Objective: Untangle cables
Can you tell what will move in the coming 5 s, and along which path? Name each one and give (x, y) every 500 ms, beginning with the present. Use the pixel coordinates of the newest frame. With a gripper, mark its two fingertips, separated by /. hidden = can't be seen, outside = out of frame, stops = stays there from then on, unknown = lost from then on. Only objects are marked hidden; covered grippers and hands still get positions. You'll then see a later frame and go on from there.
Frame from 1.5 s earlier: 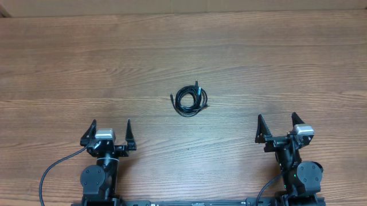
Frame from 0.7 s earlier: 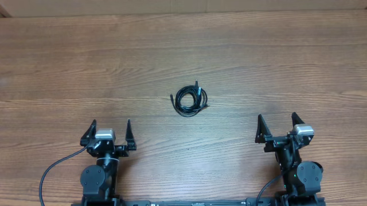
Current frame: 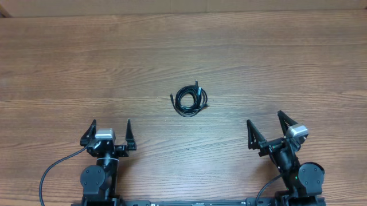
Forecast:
short black cable: (189, 100) (189, 100) (189, 100) (189, 100) (189, 100) (189, 100) (189, 100) (190, 97) (192, 85) (192, 73) (191, 63)
robot's left gripper: (96, 121)/(128, 121) (94, 116)/(126, 116) (72, 116)/(117, 122) (117, 85)/(149, 103) (150, 92)/(175, 91) (167, 89)/(188, 85) (178, 94)/(183, 93) (189, 89)/(189, 89) (192, 60)/(192, 60) (187, 48)/(187, 48) (191, 25)/(191, 25)
robot's right gripper: (250, 120)/(277, 112) (250, 127)/(280, 108) (258, 114)/(291, 99) (241, 98)/(265, 85) (219, 93)/(241, 95) (218, 95)/(242, 101) (218, 95)/(242, 101) (218, 95)/(242, 101) (207, 87)/(229, 92) (191, 90)/(211, 92) (181, 76)/(196, 71)

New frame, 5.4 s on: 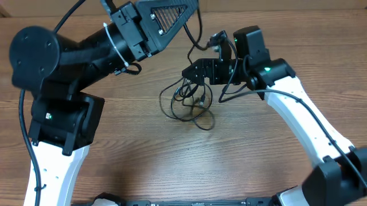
short black cable: (192, 54) (173, 47) (157, 43) (153, 44) (153, 44) (158, 45) (181, 49) (204, 53) (220, 58) (203, 62) (186, 66)
black cable with silver plug: (193, 103) (205, 102) (210, 102) (208, 104) (208, 104) (209, 105) (219, 110) (228, 114) (235, 118) (234, 117) (233, 116)
black USB cable: (183, 102) (187, 102) (187, 104) (183, 108) (183, 107) (184, 109) (189, 117) (194, 125) (198, 131) (196, 132) (195, 133)
robot's left gripper: (194, 3)/(194, 3) outside outside outside outside outside (105, 5)/outside (102, 49)/(113, 29) (120, 58)/(138, 52) (143, 42)/(156, 58) (127, 36)/(140, 36)
robot's right gripper: (185, 74)/(203, 73) (209, 88)/(220, 91) (218, 86)/(237, 92) (172, 72)/(191, 57) (149, 73)/(171, 55) (158, 66)/(162, 63) (169, 53)/(169, 53) (214, 15)/(214, 15) outside (208, 11)/(208, 11) (168, 37)/(168, 37)

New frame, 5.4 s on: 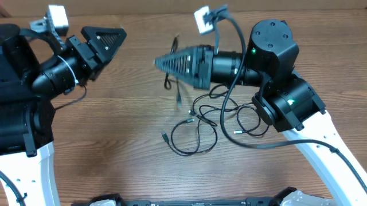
short black cable: (173, 70) (161, 96) (155, 110) (155, 103) (155, 104) (156, 105) (154, 103) (147, 101) (129, 61) (122, 36) (124, 15)
robot's left gripper: (114, 51)/(124, 35) (133, 70)/(132, 37) (153, 78)/(153, 50) (157, 73)/(157, 58) (157, 68)/(157, 60) (154, 66)/(154, 58) (153, 63)/(153, 60) (145, 54)/(145, 54) (121, 13)/(121, 13) outside outside
robot's right gripper: (158, 65)/(158, 65) (144, 100)/(144, 100) (136, 104)/(136, 104) (134, 101)/(134, 101) (134, 101)/(134, 101) (134, 97)/(134, 97) (134, 96)/(134, 96) (137, 102)/(141, 87) (150, 96)/(173, 77) (164, 97)/(190, 82) (170, 108)/(197, 93)

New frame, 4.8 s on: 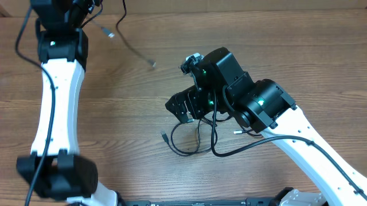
short black cable: (119, 26) (99, 31) (72, 50) (63, 58) (62, 58) (57, 55) (48, 54) (47, 56) (47, 56) (47, 56) (47, 52)
robot's left gripper: outside outside (17, 62)/(23, 37) (40, 80)/(61, 63) (41, 95)/(53, 88) (14, 51)/(14, 51) (3, 69)/(27, 52) (59, 77)/(78, 61) (78, 72)/(97, 61) (79, 72)/(90, 66) (81, 45)/(81, 45)
robot's right gripper: (169, 106)/(196, 91) (173, 112)/(199, 97) (175, 114)/(202, 101) (175, 115)/(201, 101) (176, 118)/(202, 104) (176, 119)/(203, 106) (177, 120)/(204, 109) (177, 120)/(204, 110) (178, 122)/(206, 112) stops

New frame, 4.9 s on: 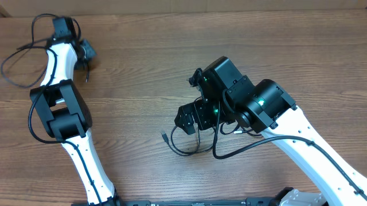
short black cable: (47, 53) (50, 45) (56, 46) stops
robot's left gripper: (84, 54)/(84, 54) (47, 40)/(65, 23) (17, 87)/(33, 65) (23, 82)/(39, 62) (48, 75)/(48, 75) (31, 38)/(31, 37) (42, 74)/(48, 52) (18, 83)/(24, 58) (86, 52)/(94, 36) (164, 70)/(184, 73) (204, 86)/(218, 102)
robot's right gripper: (178, 123)/(206, 112) (179, 124)/(207, 114) (178, 123)/(206, 113) (177, 122)/(205, 112) (177, 121)/(206, 112) (176, 119)/(205, 111) (176, 119)/(204, 111) (176, 119)/(204, 111) (215, 96)/(246, 101) (284, 90)/(311, 111) (303, 88)/(327, 113)

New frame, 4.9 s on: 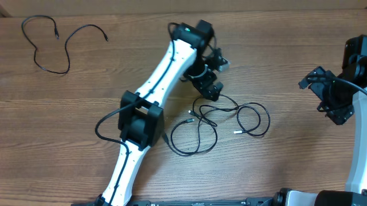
black cable with silver plug: (232, 116) (232, 116) (232, 116) (232, 116) (232, 116) (232, 115) (226, 91) (241, 75) (214, 80) (194, 60) (203, 58)
black USB cable: (194, 134) (194, 134) (194, 134) (194, 134) (194, 134) (194, 135) (202, 114) (220, 93) (203, 100) (193, 91) (200, 87)
robot's left gripper: (201, 84)/(216, 99) (201, 90)/(212, 105) (198, 96)/(207, 111) (200, 94)/(206, 109) (204, 105)/(208, 118) (204, 110)/(205, 114) (215, 81)/(215, 81) (232, 45)/(232, 45) (198, 22)/(199, 22) (200, 5)/(200, 5) outside

